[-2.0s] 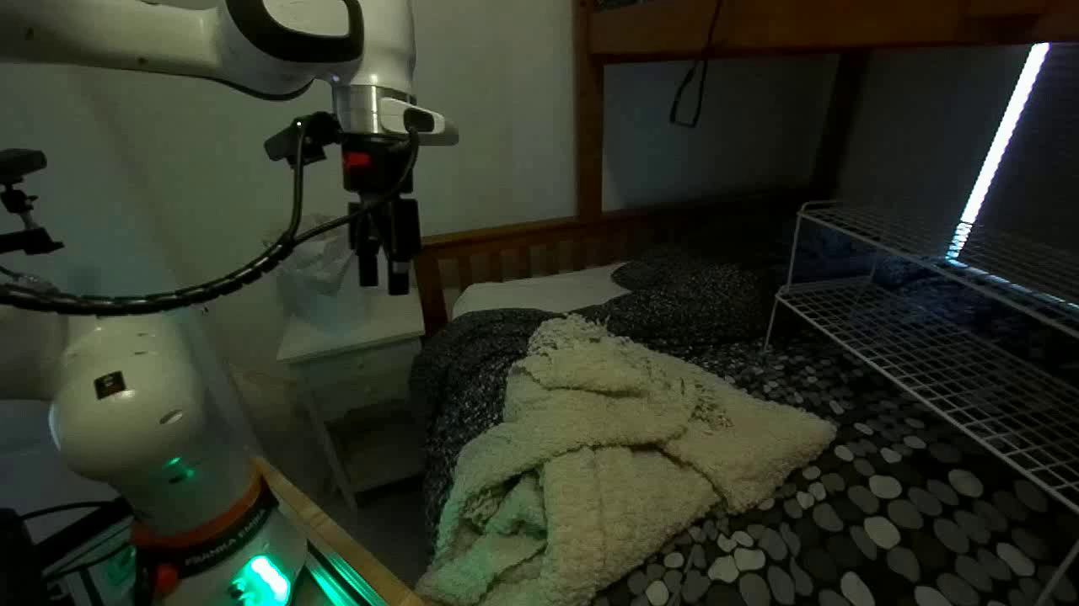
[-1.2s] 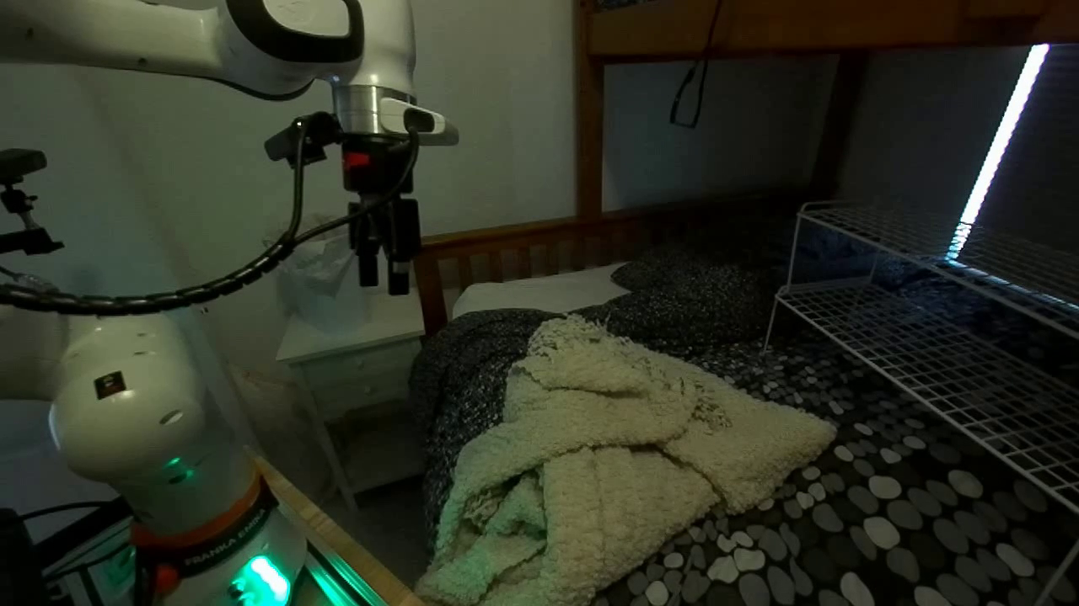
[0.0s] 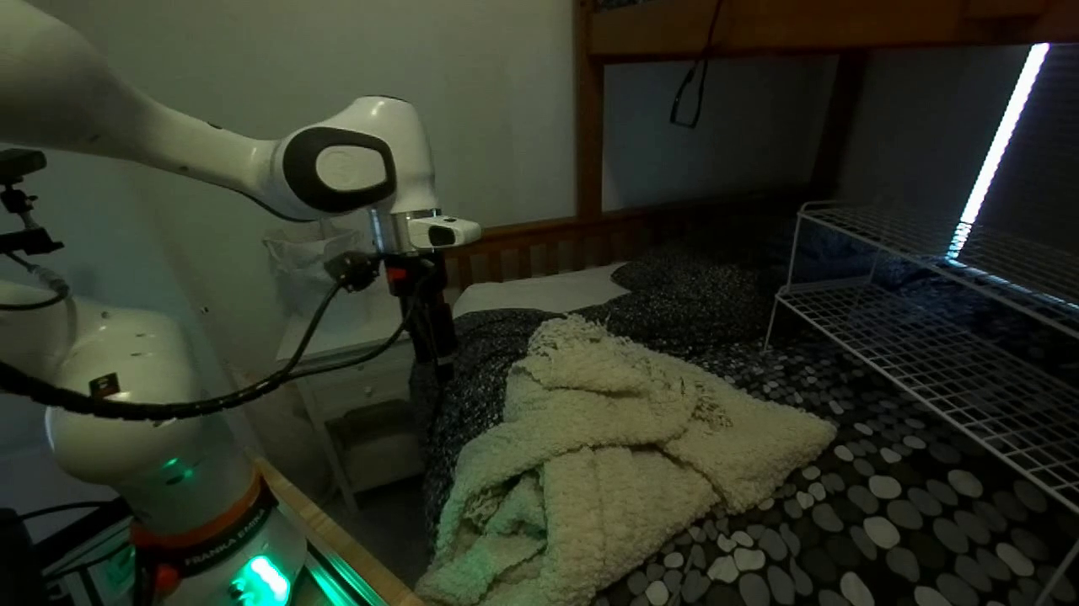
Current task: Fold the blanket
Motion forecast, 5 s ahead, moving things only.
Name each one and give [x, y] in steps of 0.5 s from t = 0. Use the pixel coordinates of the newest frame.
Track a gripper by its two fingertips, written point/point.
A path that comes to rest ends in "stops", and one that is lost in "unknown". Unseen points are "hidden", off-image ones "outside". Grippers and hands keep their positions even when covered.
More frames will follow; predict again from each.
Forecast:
cream knitted blanket: [602, 454] [602, 454] [602, 454] [602, 454] [602, 454] [602, 454] [602, 454] [602, 456] [605, 458] [615, 451] [632, 439]
gripper: [448, 379]/[427, 363] [503, 415]/[479, 395] [503, 438]/[477, 416] [491, 465]/[464, 441] [481, 516]/[456, 485] [496, 549]/[475, 518] [510, 554]/[489, 531] [504, 553]/[495, 543] [510, 525]/[510, 525] [551, 455]/[551, 455] [576, 371]/[576, 371]

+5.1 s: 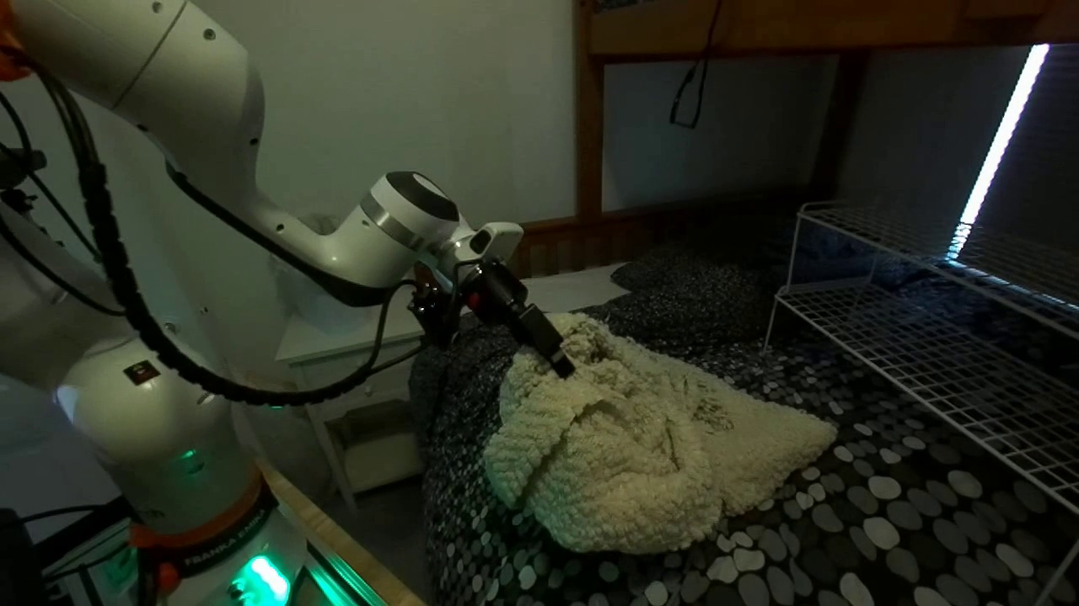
cream knitted blanket: [634, 438] [637, 437] [663, 409] [677, 390] stops
gripper: [576, 374]/[576, 374] [584, 376]/[584, 376] [668, 317]/[668, 317] [679, 298]/[679, 298] [678, 308]/[678, 308] [672, 323]/[672, 323] [652, 339]/[652, 339] [660, 355]/[660, 355] [671, 364]/[671, 364] [665, 340]/[651, 331] [672, 320]/[646, 304]

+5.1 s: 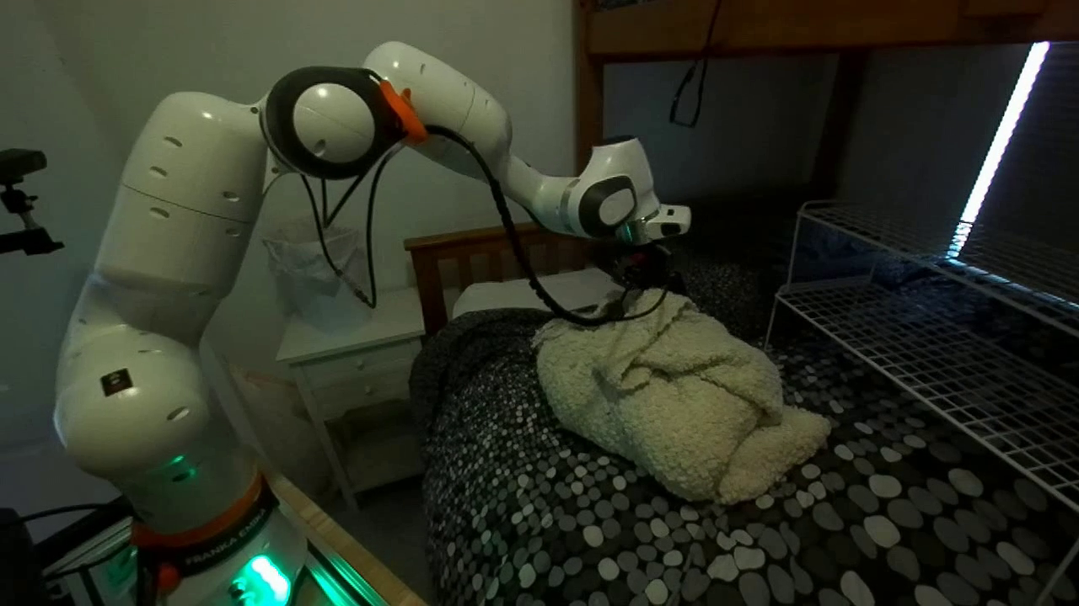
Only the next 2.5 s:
gripper: [677, 317]/[651, 303] [687, 297]/[664, 292] [650, 284]/[627, 279] [601, 290]/[577, 281] [593, 294]/[565, 286] [610, 279]/[571, 275]

